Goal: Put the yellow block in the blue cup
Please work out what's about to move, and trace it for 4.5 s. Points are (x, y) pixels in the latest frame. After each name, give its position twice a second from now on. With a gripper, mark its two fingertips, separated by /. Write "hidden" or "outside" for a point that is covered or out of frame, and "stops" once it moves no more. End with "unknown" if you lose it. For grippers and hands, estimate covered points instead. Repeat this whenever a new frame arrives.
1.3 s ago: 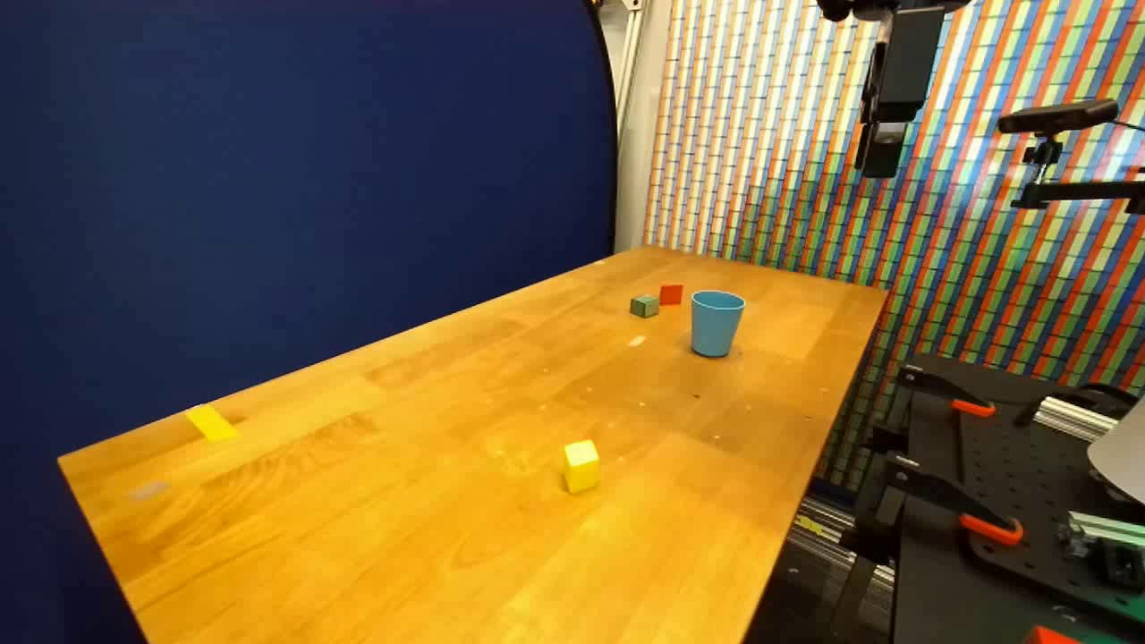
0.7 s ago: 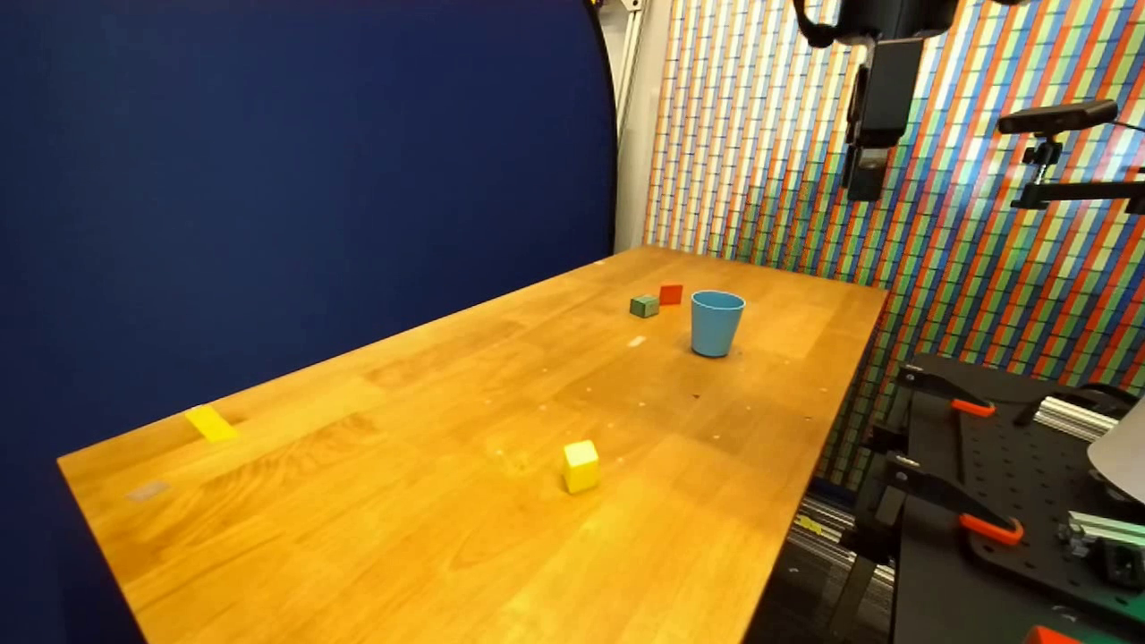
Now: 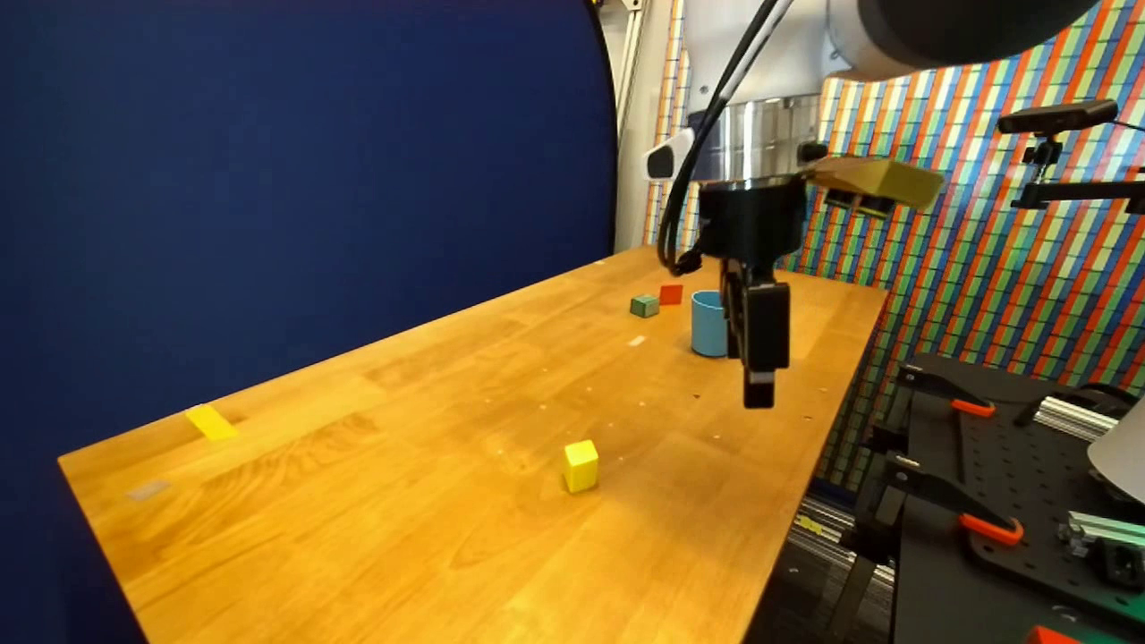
yellow block: (580, 467) (580, 467) (580, 467) (584, 461) (606, 432) (627, 404) (660, 339) (699, 271) (717, 271) hidden
gripper: (737, 356)/(756, 403) (633, 437)/(644, 492) (576, 455)/(579, 512) (563, 442)/(561, 498) (569, 450)/(564, 491) (604, 450)/(600, 474) (649, 326)/(641, 342) (693, 267)/(683, 280) (715, 269)/(705, 281) (717, 272)/(699, 292)

